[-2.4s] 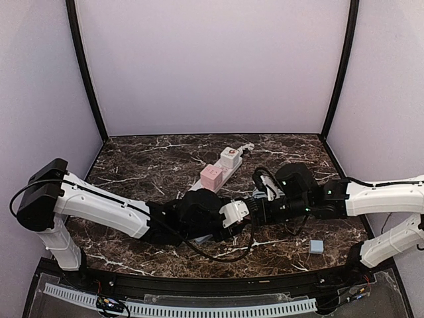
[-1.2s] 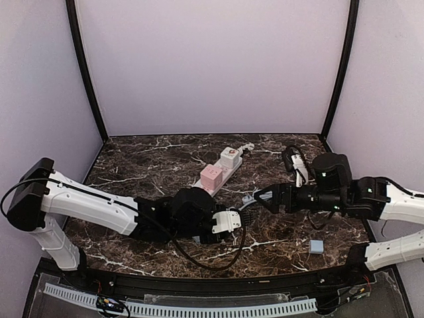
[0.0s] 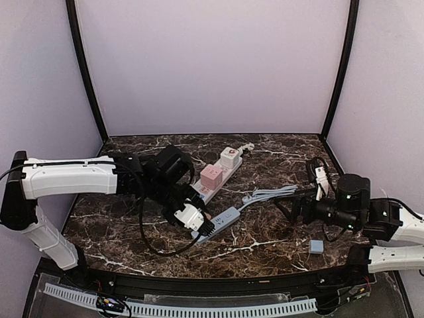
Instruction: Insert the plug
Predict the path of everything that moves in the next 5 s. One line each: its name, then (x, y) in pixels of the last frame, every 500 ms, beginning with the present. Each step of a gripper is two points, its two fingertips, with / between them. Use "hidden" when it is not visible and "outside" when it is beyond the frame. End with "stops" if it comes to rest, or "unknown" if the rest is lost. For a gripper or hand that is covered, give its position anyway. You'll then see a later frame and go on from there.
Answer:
small pink plug: (205, 217) hidden hidden hidden hidden hidden hidden hidden hidden hidden (201, 230)
robot's left gripper: (207, 213)/(198, 224) (204, 220)/(193, 228) (205, 223)/(193, 230) (204, 224)/(192, 230) (206, 224)/(194, 230) (206, 224)/(194, 230) (206, 224)/(195, 230) (206, 224)/(195, 230) (207, 225)/(195, 231) (208, 226)/(196, 232) (210, 230)/(198, 237)

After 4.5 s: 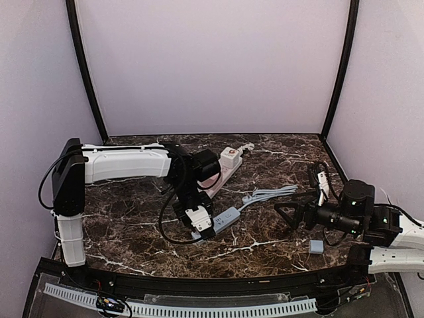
robot's left gripper: (208, 226)/(196, 232) (210, 231)/(198, 237) (208, 226)/(196, 232) (206, 223)/(195, 230) (207, 225)/(196, 231) (211, 221)/(191, 233) (215, 210)/(190, 229) (215, 158)/(213, 193) (174, 124)/(198, 144) (177, 151)/(199, 163) (179, 157)/(199, 167)
robot's right gripper: (275, 206)/(292, 197) (275, 206)/(291, 197) (275, 207)/(291, 198) (274, 207)/(290, 198) (274, 208)/(291, 198) (274, 208)/(291, 199) (275, 207)/(291, 198) (274, 208)/(291, 199) (272, 206)/(291, 204) (287, 225)/(314, 229) (303, 229)/(330, 236)

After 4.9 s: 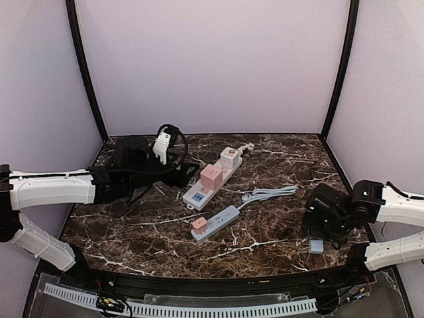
small blue plug: (316, 246) (316, 246) (309, 246) (294, 246) (269, 244) (258, 243) stops
robot's left gripper: (178, 157)/(198, 167) (181, 162)/(201, 170) (181, 166)/(200, 174) (180, 169)/(199, 178) (174, 178)/(193, 189) (177, 189)/(193, 204) (198, 200)/(210, 220) (227, 220)/(232, 244) (244, 229)/(245, 252) (251, 234)/(252, 253) (252, 240)/(252, 251)
robot's right gripper: (302, 230)/(329, 236) (302, 225)/(328, 234) (295, 238)/(321, 246) (288, 243)/(304, 249) (272, 245)/(283, 247) (245, 245)/(266, 244) (249, 230)/(276, 228) (270, 196)/(294, 195) (281, 187)/(300, 185) stops

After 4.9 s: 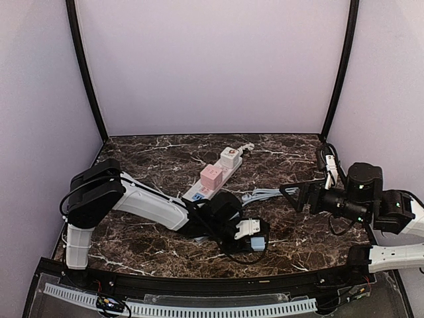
small blue plug: (258, 244) (256, 244) (250, 232) (238, 222) (229, 213) (225, 213) (225, 215) (225, 215) (226, 215) (226, 215) (228, 212)
robot's left gripper: (252, 240)/(252, 251) (251, 241)/(251, 252) (244, 229)/(246, 241) (232, 219)/(236, 231) (222, 211)/(227, 223) (219, 210)/(224, 223) (220, 212)/(224, 226) stops
robot's right gripper: (281, 187)/(300, 185) (282, 187)/(300, 184) (276, 192)/(293, 189) (253, 214)/(268, 205) (240, 224)/(253, 215) (229, 223)/(243, 215) (221, 222)/(232, 217) (220, 222)/(230, 219) (220, 221)/(228, 219) (219, 220)/(226, 218) (220, 219)/(224, 218)

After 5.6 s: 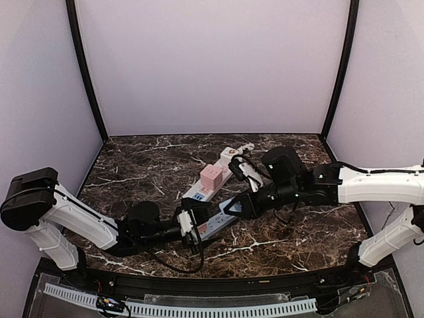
small blue plug: (231, 206) (236, 180) (233, 176) (226, 200) (224, 206) (222, 206) (221, 206) (221, 209) (220, 212) stops
robot's left gripper: (211, 205)/(222, 237) (193, 192)/(211, 219) (170, 187)/(195, 204) (158, 189)/(185, 203) (153, 190)/(180, 202) (143, 190)/(171, 200) (140, 191)/(167, 200) stops
robot's right gripper: (225, 211)/(230, 208) (231, 185)/(236, 179) (230, 182)/(233, 173) (226, 206)/(225, 197) (225, 212)/(222, 205) (222, 208)/(220, 201) (223, 211)/(219, 205) (223, 215)/(219, 209) stops

